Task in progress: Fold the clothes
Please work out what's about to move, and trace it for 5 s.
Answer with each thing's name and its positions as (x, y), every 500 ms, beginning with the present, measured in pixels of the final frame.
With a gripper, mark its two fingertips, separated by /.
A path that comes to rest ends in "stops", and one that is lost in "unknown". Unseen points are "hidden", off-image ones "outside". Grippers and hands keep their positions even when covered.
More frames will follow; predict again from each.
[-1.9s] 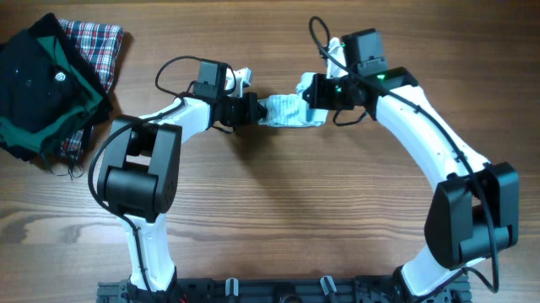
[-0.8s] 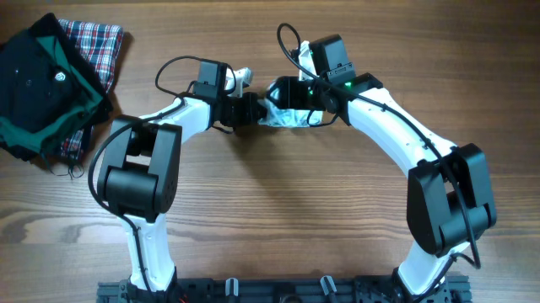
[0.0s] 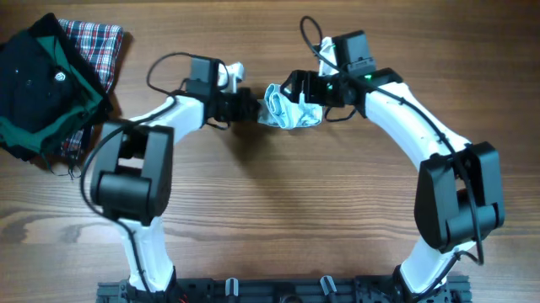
robot's left gripper: (260, 105)/(260, 105) (273, 82)/(273, 82) (283, 94)/(283, 94) (291, 105)/(292, 105) (280, 105)/(287, 105) (286, 106)/(294, 107) (286, 106)/(291, 107) (287, 109)/(287, 109) (279, 99)/(279, 99) (265, 104)/(265, 105) (228, 106)/(248, 108)
robot's right gripper: (284, 89)/(315, 93) (309, 88)/(310, 88) (332, 81)/(350, 88) (332, 85)/(355, 94) stops

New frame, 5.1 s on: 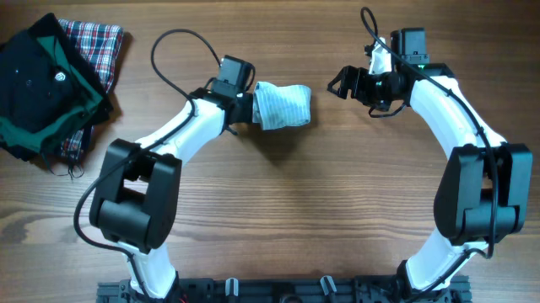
robot's left gripper: (224, 103)/(244, 105) (243, 65)/(260, 65) (254, 70)/(268, 68) (261, 80)/(261, 80) (224, 66)/(224, 66) (219, 72)/(219, 72) (233, 77)/(233, 77) (234, 76)/(234, 76) (233, 76)/(233, 76) (229, 75)/(229, 75) (228, 76)/(228, 76)
robot's right gripper: (330, 87)/(357, 96) (328, 85)/(355, 94) (317, 84)/(342, 92) (303, 85)/(304, 85) (269, 99)/(270, 99) (269, 113)/(269, 113) (269, 110)/(269, 110) (261, 99)/(261, 99) (251, 100)/(251, 100) (253, 101)/(253, 101) (251, 86)/(262, 81)

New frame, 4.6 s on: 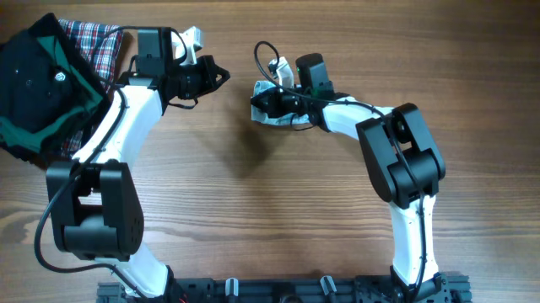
light blue striped garment: (281, 104) (284, 101) (284, 100) (285, 100) (286, 100) (294, 102) (303, 104) (289, 99) (266, 85) (239, 58) (146, 38)
robot's left gripper: (229, 75)/(229, 75) (228, 77)/(228, 77) (229, 92)/(239, 88) (240, 97)/(261, 90) (258, 102)/(280, 99) (268, 99)/(285, 99) (283, 102)/(283, 102) (274, 100)/(274, 100) (248, 77)/(249, 77) (232, 58)/(233, 58) (133, 40)/(134, 39)
robot's right gripper: (253, 101)/(253, 101) (251, 77)/(262, 70) (288, 68)/(307, 73) (312, 87)/(342, 92) (335, 63)/(368, 67) (338, 61)/(371, 65) (338, 65)/(371, 68) stops

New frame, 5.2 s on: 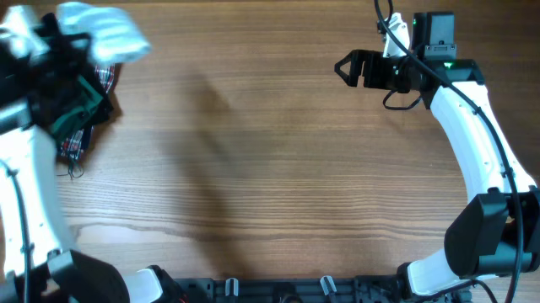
light blue striped garment: (105, 34) (7, 81) (10, 57) (23, 60) (24, 70) stops
robot's left gripper: (81, 39)/(82, 39) outside outside (2, 61)/(2, 61) outside outside outside (72, 42)/(106, 33) (209, 78)/(254, 88) (227, 88)/(275, 98) (226, 89)/(273, 99)
robot's right gripper: (337, 68)/(370, 71) (335, 71)/(367, 74) (335, 75)/(367, 79) (335, 77)/(367, 81) (335, 78)/(367, 81) (335, 75)/(367, 79) (333, 59)/(365, 57) (353, 44)/(392, 37) (397, 37)/(444, 39) (406, 38)/(455, 40) (406, 38)/(455, 40)

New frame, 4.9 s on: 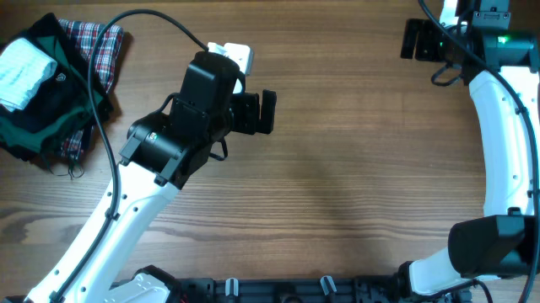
robot's left gripper: (226, 89)/(273, 99) (208, 86)/(256, 97) (138, 96)/(188, 100) (140, 151)/(182, 151) (142, 161)/(182, 159) stops
robot's right gripper: (406, 38)/(455, 40) (406, 38)/(455, 40) (406, 38)/(456, 40) (406, 38)/(456, 40) (406, 38)/(456, 40) (406, 38)/(456, 40) (407, 38)/(456, 40) (408, 35)/(458, 37) (444, 48)/(510, 50) (397, 132)/(447, 127) (383, 153)/(427, 149)

